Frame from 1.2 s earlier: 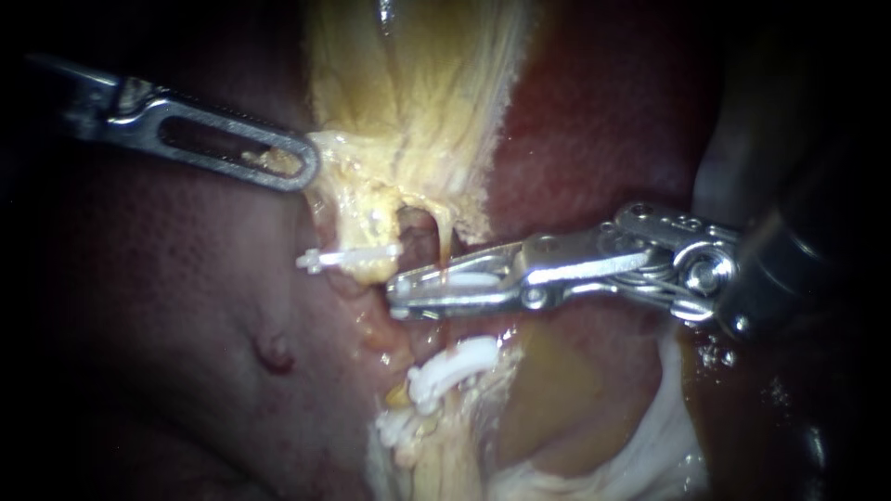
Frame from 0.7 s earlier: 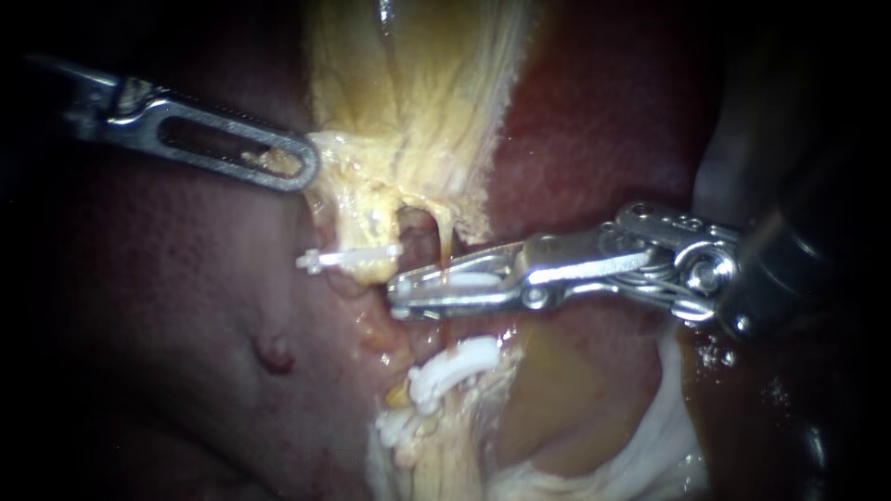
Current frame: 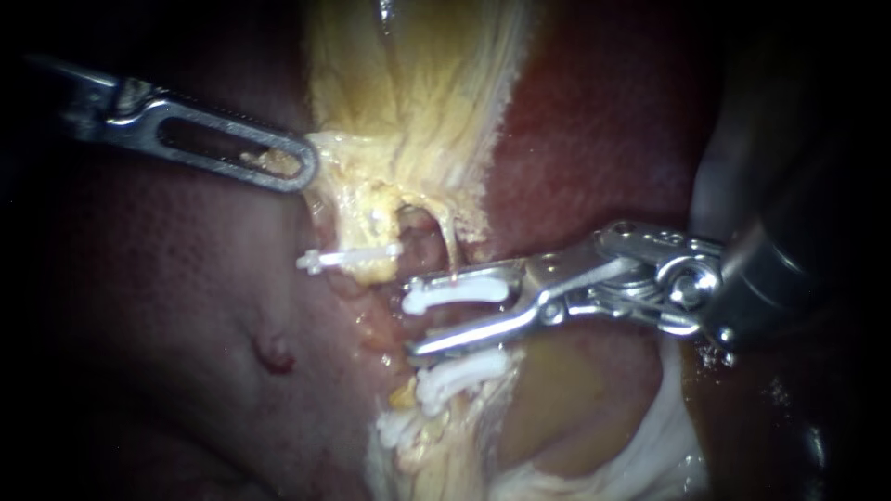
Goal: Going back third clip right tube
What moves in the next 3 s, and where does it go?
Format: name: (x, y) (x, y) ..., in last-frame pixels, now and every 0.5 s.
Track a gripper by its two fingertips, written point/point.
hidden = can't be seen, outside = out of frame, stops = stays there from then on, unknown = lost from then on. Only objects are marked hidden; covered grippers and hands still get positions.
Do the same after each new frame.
white surgical clip: (455, 292) (448, 276) (438, 274) (439, 273) (454, 273) (480, 274) (486, 274)
yellow gallbladder: (408, 117) (410, 116) (409, 116) (409, 116) (418, 118) (433, 123) (437, 124)
left gripper: (317, 160)/(313, 173) (317, 160)/(312, 173) (314, 160)/(309, 173) (315, 159)/(310, 172) (337, 171)/(333, 184) (381, 193)/(376, 205) (402, 196)/(398, 209)
right gripper: (408, 284)/(411, 352) (434, 249)/(434, 327) (494, 221)/(495, 310) (541, 219)/(545, 314) (557, 226)/(563, 324) stops

